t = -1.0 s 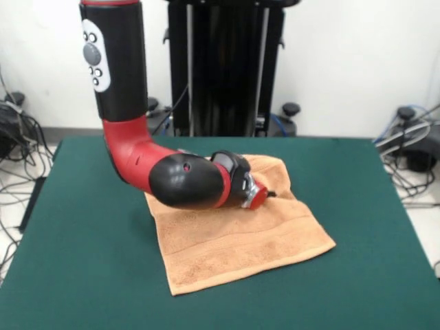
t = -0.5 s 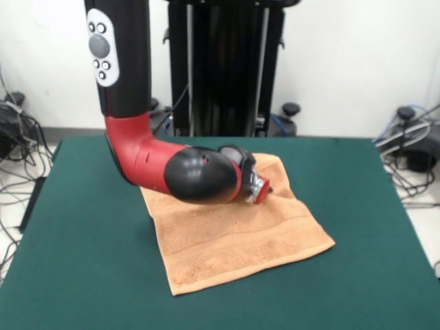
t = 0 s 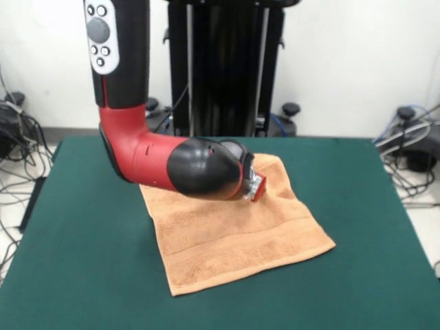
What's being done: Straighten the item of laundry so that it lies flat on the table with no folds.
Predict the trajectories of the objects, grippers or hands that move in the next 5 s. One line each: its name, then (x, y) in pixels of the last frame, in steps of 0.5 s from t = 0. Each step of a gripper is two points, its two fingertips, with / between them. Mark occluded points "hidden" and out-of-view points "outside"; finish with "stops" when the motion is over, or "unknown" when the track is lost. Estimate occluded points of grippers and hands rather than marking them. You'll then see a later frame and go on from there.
gripper: (259, 190)/(242, 184) (244, 211)/(225, 204) (217, 260)/(195, 251) (188, 314)/(166, 304) (186, 312)/(165, 302) (188, 296)/(166, 286) (169, 306)/(147, 296) (162, 322)/(140, 312) (182, 274)/(159, 265) (179, 260)/(155, 250) (179, 304)/(153, 295)

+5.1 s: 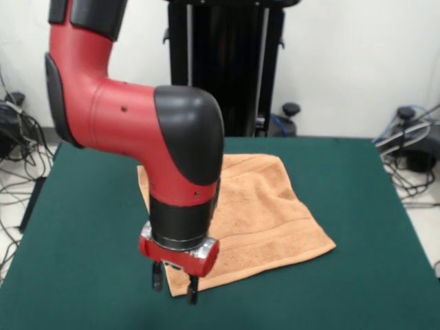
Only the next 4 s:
orange towel: (228, 218) (228, 218) (228, 218) (226, 220) (226, 220) (225, 221) (223, 224) (215, 242) (208, 257)
gripper: (183, 305)/(157, 295) (207, 286)/(183, 278) (207, 277)/(186, 269) (196, 288)/(175, 280) (195, 289)/(174, 280) (186, 290)/(184, 289) (184, 290)/(184, 290) (172, 306)/(172, 306) outside

